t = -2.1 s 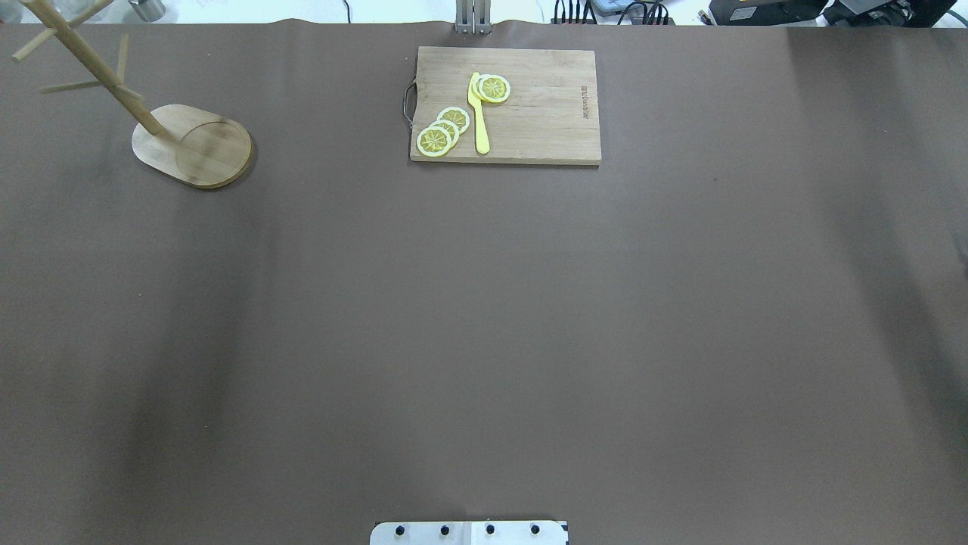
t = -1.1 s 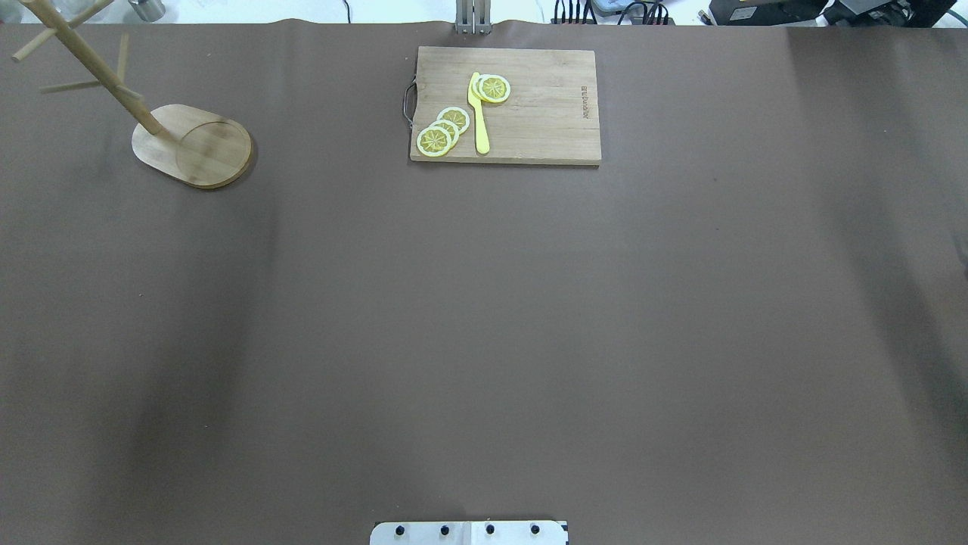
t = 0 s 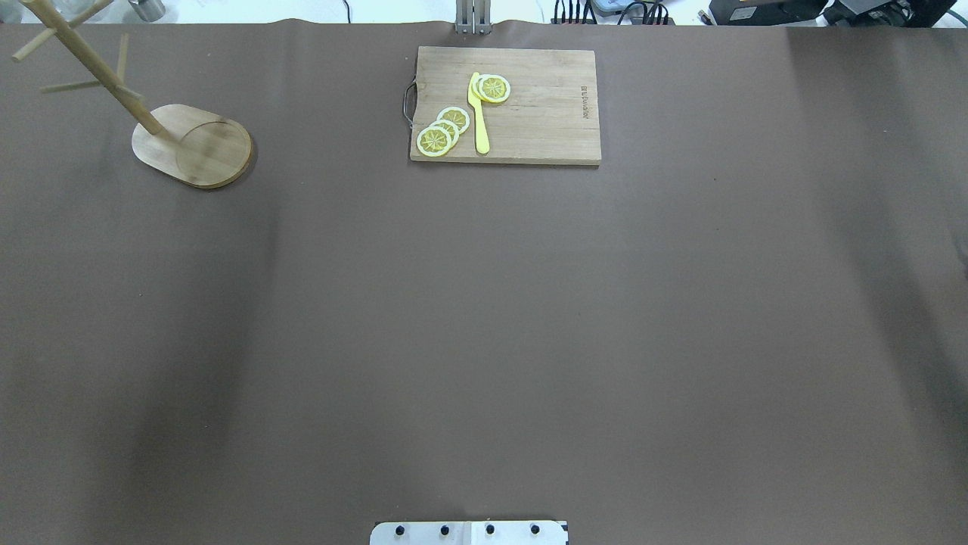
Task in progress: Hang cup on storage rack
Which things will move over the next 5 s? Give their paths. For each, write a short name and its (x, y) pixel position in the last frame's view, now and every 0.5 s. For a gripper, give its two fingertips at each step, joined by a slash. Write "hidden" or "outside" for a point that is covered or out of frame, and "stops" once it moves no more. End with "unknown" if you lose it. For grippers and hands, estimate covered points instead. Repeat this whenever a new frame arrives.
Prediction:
dark blue mug: hidden hidden hidden hidden hidden hidden hidden (963, 257) (952, 193) (813, 157) (645, 142)
robot's right gripper: outside outside outside outside outside outside outside outside outside (897, 95)/(900, 95) (678, 122)/(680, 122)

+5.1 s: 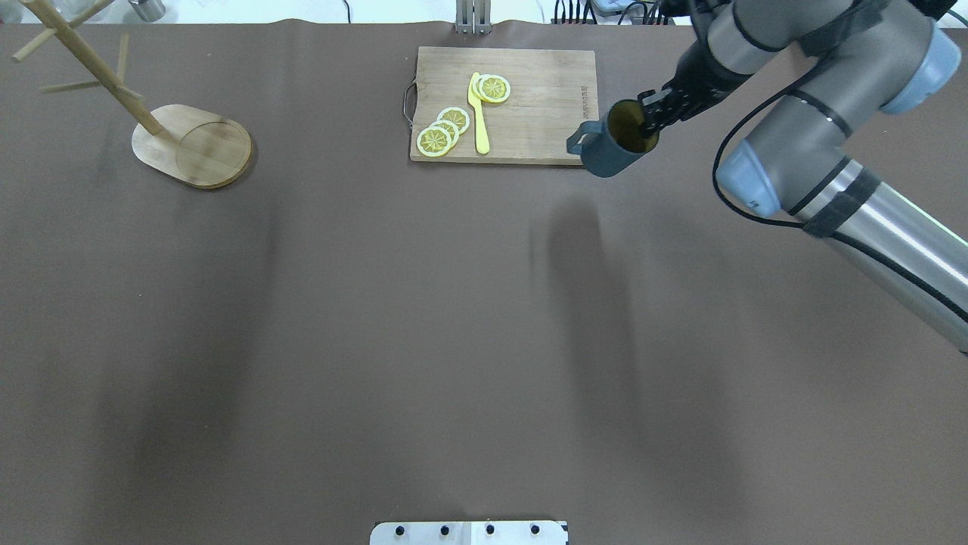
dark blue mug: (616, 139) (529, 185) (495, 208) (479, 217) (469, 221) stops
robot's left gripper: outside outside outside outside outside outside (42, 141)/(73, 176) (255, 175)/(273, 211) (338, 198)/(359, 240) (388, 221)/(411, 264) (412, 206)/(438, 248)
robot's right gripper: (649, 133)/(651, 132) (555, 178)/(558, 177) (522, 195)/(524, 194) (505, 208)/(508, 207) (482, 209)/(503, 201) (474, 165)/(528, 155) (566, 108)/(621, 108) (655, 100)/(709, 106) (708, 108)/(762, 115) (720, 110)/(775, 118) (721, 114)/(775, 122)

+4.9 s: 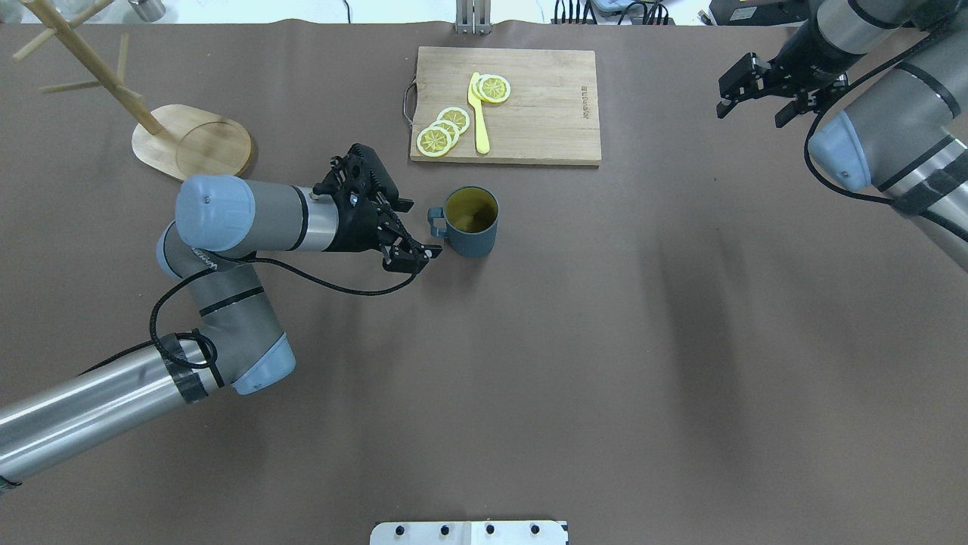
dark blue mug: (469, 221) (469, 221) (469, 221) (469, 221) (471, 220) (476, 220) (478, 215) (477, 186) (425, 114) (353, 46) (310, 15)
robot's left gripper: (411, 208)/(436, 251) (419, 193)/(446, 235) (424, 197)/(452, 237) (426, 203)/(454, 243) (432, 207)/(456, 243) (440, 218)/(452, 235) (442, 222)/(449, 230) (448, 200)/(455, 207) (393, 144)/(402, 149) (306, 63)/(315, 60) (265, 26)/(270, 17)
robot's right gripper: (722, 114)/(776, 122) (713, 117)/(768, 124) (709, 119)/(763, 126) (707, 120)/(761, 127) (705, 123)/(759, 129) (704, 124)/(758, 131) (703, 125)/(757, 131) (704, 125)/(758, 131) (705, 125)/(759, 131) (702, 126)/(756, 132) (697, 125)/(751, 130)

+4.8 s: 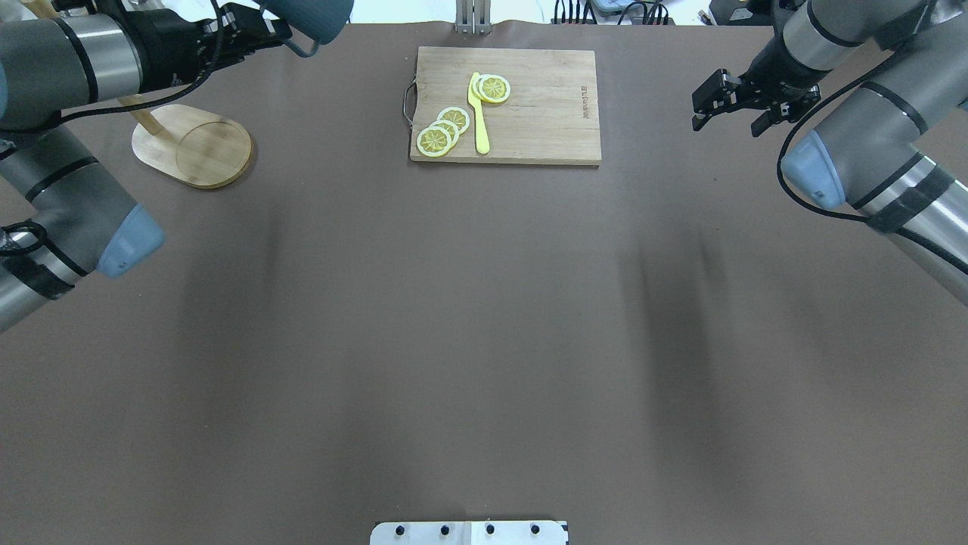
dark blue mug: (310, 15) hidden hidden hidden hidden (143, 2) (132, 5) (119, 11) (107, 17) stops
robot's left gripper: (280, 37)/(286, 31) (235, 9)/outside outside outside outside (163, 3)/outside (146, 21)/(132, 9) (128, 38)/(113, 26) (122, 48)/(108, 37) (121, 54)/(106, 43) (139, 78)/(80, 30)
robot's right gripper: (698, 126)/(752, 131) (695, 125)/(749, 129) (690, 125)/(745, 128) (687, 123)/(743, 126) (685, 125)/(740, 128) (681, 131)/(736, 132) (678, 132)/(733, 134) (672, 135)/(728, 137) stops

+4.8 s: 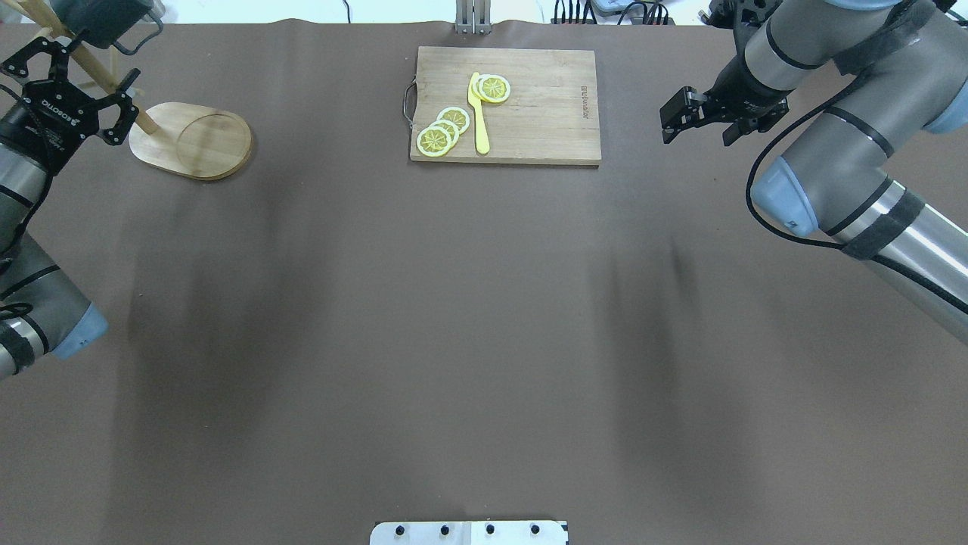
robot's left gripper: (132, 66)/(94, 36) (135, 79)/(70, 28) (85, 81)/(6, 25) (39, 34)/outside outside outside outside outside outside outside outside
robot's right gripper: (668, 139)/(724, 140) (668, 142)/(723, 143) (677, 151)/(733, 153) (737, 161)/(793, 163) (871, 163)/(930, 163) (955, 177)/outside outside outside outside outside outside

